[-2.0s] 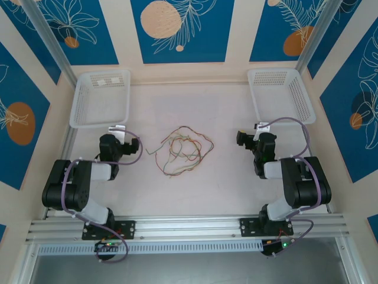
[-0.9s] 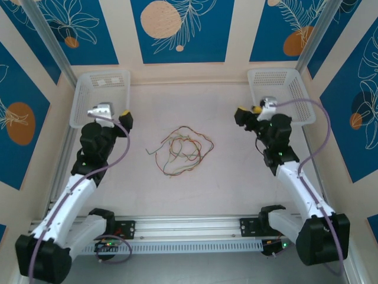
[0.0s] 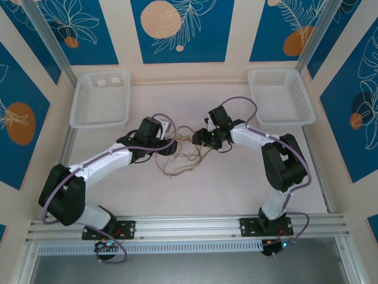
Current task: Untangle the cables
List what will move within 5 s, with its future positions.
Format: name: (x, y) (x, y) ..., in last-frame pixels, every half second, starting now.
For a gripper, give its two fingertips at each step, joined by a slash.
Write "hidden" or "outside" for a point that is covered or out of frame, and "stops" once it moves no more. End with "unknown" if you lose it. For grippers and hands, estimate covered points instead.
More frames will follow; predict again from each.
red cable: (187, 147) (185, 146) (184, 140) (183, 135) (186, 131) (185, 130) (185, 132) (184, 135) (187, 141) (191, 147) (194, 153)
green and yellow cable: (182, 149) (182, 147) (181, 144) (180, 142) (182, 141) (182, 139) (181, 139) (180, 138) (183, 142) (187, 146) (190, 150)
robot's left gripper: (164, 143)/(175, 146) (162, 146)/(173, 148) (158, 140)/(170, 142) (149, 129)/(162, 134) (163, 130)/(173, 140) (172, 135)/(172, 135) (172, 134)/(172, 134) (174, 139)/(174, 139) (182, 146)/(182, 146) stops
robot's right gripper: (194, 142)/(204, 145) (195, 144)/(196, 144) (194, 136)/(194, 136) (199, 134)/(199, 134) (207, 133)/(207, 133) (205, 131)/(205, 131) (200, 137)/(207, 132) (210, 133)/(221, 121) (205, 115)/(212, 106) (187, 130)/(193, 128) (186, 142)/(190, 142)

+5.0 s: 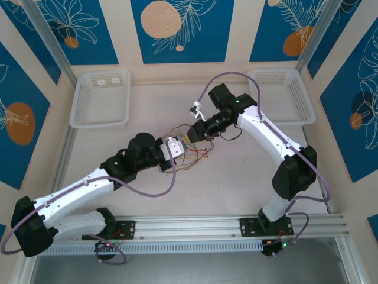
red cable: (194, 153) (194, 153) (193, 155) (192, 155) (191, 157) (191, 160) (190, 161) (191, 155) (191, 154) (196, 141) (200, 131)
green and yellow cable: (190, 150) (190, 150) (190, 152) (190, 152) (189, 154) (188, 157) (187, 158) (187, 155) (187, 154) (192, 143) (195, 135)
robot's left gripper: (183, 148)/(183, 148) (183, 149)/(183, 149) (183, 149)/(183, 149) (182, 148)/(182, 148) (182, 146)/(182, 146) (181, 148)/(181, 148) (178, 151)/(178, 151) (179, 148)/(179, 148) (179, 148)/(179, 148) (185, 138)/(185, 138) (188, 130)/(188, 130)
robot's right gripper: (186, 142)/(190, 142) (185, 145)/(189, 145) (188, 149)/(189, 149) (187, 148)/(190, 148) (183, 148)/(187, 150) (181, 151)/(183, 153) (179, 154)/(180, 155) (183, 148)/(183, 148) (195, 135)/(195, 135) (199, 138)/(203, 136) (194, 141)/(198, 139)

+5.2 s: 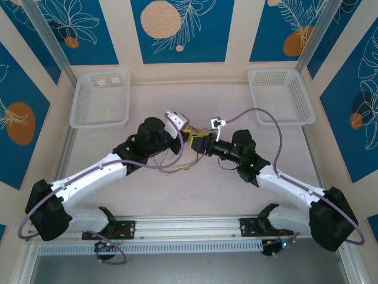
red cable: (201, 130) (197, 127) (158, 107) (162, 112) (166, 116) (168, 120) (162, 121) (156, 122) (139, 105) (136, 107) (114, 95)
green and yellow cable: (195, 135) (193, 131) (167, 120) (168, 122) (169, 124) (171, 125) (178, 121) (185, 117) (242, 110) (262, 107) (255, 107)
robot's left gripper: (189, 131)/(189, 131) (185, 128)/(185, 128) (147, 117)/(147, 117) (142, 119)/(142, 119) (158, 122)/(158, 122) (164, 124)/(164, 124) (150, 119)/(150, 119) (131, 118)/(131, 118) (126, 118)/(126, 118) (123, 117)/(123, 117) (98, 100)/(98, 100)
robot's right gripper: (189, 138)/(193, 136) (192, 133)/(192, 133) (196, 136)/(196, 136) (196, 135)/(200, 134) (171, 134)/(177, 127) (162, 135)/(164, 130) (168, 132)/(168, 132) (208, 126)/(208, 126) (239, 116)/(239, 116) (254, 114)/(254, 114) (247, 117)/(247, 117)

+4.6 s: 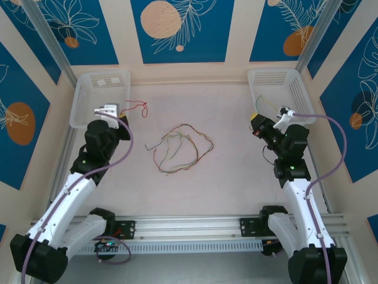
red cable: (136, 108) (109, 92) (112, 100) stops
green and yellow cable: (263, 107) (253, 107) (254, 108) (255, 99) (262, 93) (279, 96) (283, 99) (279, 102) (274, 106) stops
robot's left gripper: (123, 115)/(123, 115) (96, 99)/(96, 99) (95, 96)/(101, 94) (94, 102)/(105, 99) (138, 119)/(148, 120) (170, 135)/(179, 139) (164, 133)/(174, 138) (159, 133)/(172, 139) (155, 132)/(165, 134) (164, 142)/(173, 145) (163, 144)/(172, 146)
robot's right gripper: (253, 114)/(253, 114) (247, 117)/(247, 117) (246, 118)/(246, 118) (246, 115)/(247, 115) (259, 92)/(259, 92) (272, 87)/(272, 87) (274, 88)/(279, 91) (260, 87)/(271, 90) (207, 138)/(216, 137) (208, 131)/(218, 132) (187, 140)/(196, 139)

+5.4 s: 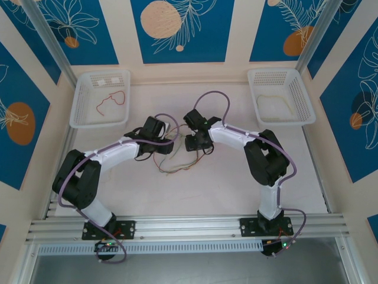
red cable: (184, 140) (180, 137) (176, 134) (172, 131) (170, 130) (165, 132) (171, 128) (163, 128) (157, 131) (153, 139) (152, 150)
yellow cable with green stripe: (176, 148) (174, 145) (172, 142) (169, 139) (170, 136) (167, 134) (175, 131) (168, 132) (165, 134) (162, 134) (160, 141)
red cable: (185, 157) (183, 157) (181, 157) (179, 157) (184, 156) (189, 157) (198, 147) (194, 150) (194, 151) (198, 151) (206, 146)
green cable: (176, 151) (177, 150) (177, 150) (178, 150) (182, 148) (188, 144) (196, 136) (192, 138) (191, 139) (195, 140) (204, 137)
robot's left gripper: (161, 144)/(170, 146) (160, 143)/(169, 146) (159, 141)/(169, 144) (149, 131)/(160, 133) (150, 132)/(164, 135) (160, 136)/(163, 137) (152, 131)/(164, 134) (155, 132)/(166, 136) (157, 132)/(158, 133) (156, 131)/(157, 131) (151, 125)/(152, 126)
robot's right gripper: (191, 147)/(200, 145) (196, 151)/(198, 151) (196, 151)/(196, 151) (195, 139)/(195, 139) (198, 136)/(198, 136) (194, 127)/(194, 127) (205, 124)/(205, 124) (200, 129)/(200, 129) (204, 130)/(204, 130) (217, 134)/(218, 134) (226, 134)/(232, 135)

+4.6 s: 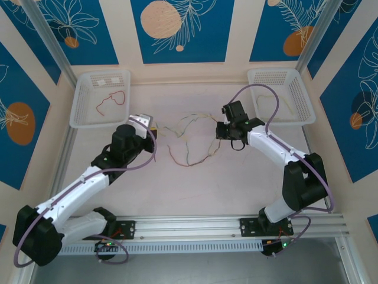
red cable: (152, 141) (152, 153) (160, 150) (165, 148) (167, 138) (166, 131) (161, 129) (154, 128) (156, 126) (159, 123) (140, 121)
yellow cable with green stripe: (162, 134) (159, 143) (168, 146) (173, 148) (177, 143) (183, 134) (190, 130) (196, 127) (201, 126) (206, 125) (185, 120)
red cable: (201, 147) (208, 146) stops
green cable: (198, 137) (206, 137) stops
robot's left gripper: (155, 129)/(155, 129) (154, 127)/(154, 127) (164, 132)/(164, 132) (172, 133)/(172, 133) (175, 135)/(175, 136) (161, 133)/(162, 134) (140, 127)/(140, 127) (138, 129)/(138, 129) (143, 132)/(144, 132) (147, 131)/(147, 131) (173, 128)/(175, 129)
robot's right gripper: (220, 132)/(222, 132) (222, 135)/(233, 136) (206, 120)/(220, 119) (180, 150)/(184, 140) (172, 145)/(172, 145) (193, 134)/(193, 133) (206, 124)/(206, 124) (221, 123)/(221, 123) (239, 122)/(239, 122) (236, 123)/(236, 123) (207, 130)/(207, 130)

